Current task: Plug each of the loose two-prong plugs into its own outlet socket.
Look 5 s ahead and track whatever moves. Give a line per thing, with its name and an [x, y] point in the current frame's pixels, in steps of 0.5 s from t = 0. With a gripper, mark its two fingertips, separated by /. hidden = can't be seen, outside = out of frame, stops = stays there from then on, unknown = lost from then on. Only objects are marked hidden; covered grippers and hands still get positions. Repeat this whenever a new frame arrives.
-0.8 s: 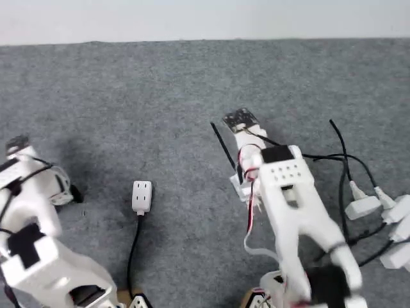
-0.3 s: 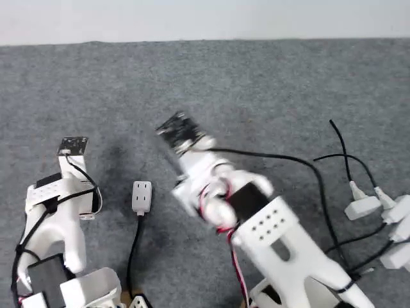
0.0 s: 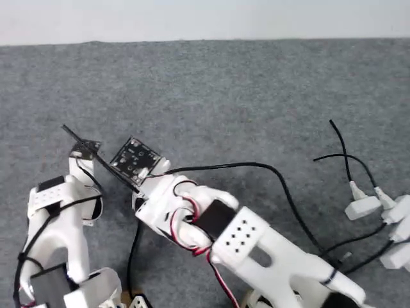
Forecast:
white two-prong plug with black cord: [120, 175] [127, 185] [145, 168] [150, 159] [146, 155] [143, 157] [140, 159] [138, 161] [136, 160] [133, 158] [131, 157]
left gripper: [83, 204]/[95, 205] [101, 217]/[116, 220] [90, 221]/[106, 221] [79, 222]/[96, 220] [72, 219]/[89, 216] stops
right gripper: [145, 207]/[152, 197] [138, 207]/[147, 200] [141, 193]/[151, 192] [140, 182]/[151, 184] [137, 177]/[148, 178] [135, 178]/[147, 178] [135, 179]/[146, 178] [134, 180]/[146, 179] [133, 180]/[144, 178] stops

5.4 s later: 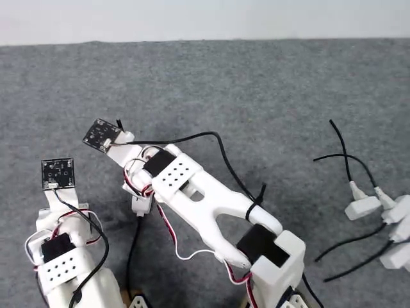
white outlet socket with black cord: [140, 212] [139, 212] [139, 212] [143, 209] [189, 190] hidden hidden hidden [331, 184] stops
white two-prong plug with black cord: [133, 160] [139, 157] [143, 155] [146, 151] [195, 121] hidden hidden hidden [338, 141] stops
left gripper: [70, 218]/[87, 214] [66, 218]/[82, 214] [58, 220]/[74, 214] [48, 223]/[63, 215] [50, 222]/[65, 214] [54, 219]/[69, 211] [59, 217]/[74, 211] [65, 217]/[80, 211] [72, 214]/[86, 209] [77, 212]/[89, 208] [79, 218]/[92, 215]
right gripper: [134, 182]/[145, 178] [135, 180]/[146, 178] [136, 178]/[148, 178] [139, 175]/[151, 175] [187, 151]/[198, 152] [316, 138]/[328, 143] [369, 167]/[379, 173] [360, 188]/[372, 198] [329, 212]/[342, 219] [299, 226]/[312, 229] [296, 227]/[308, 229]

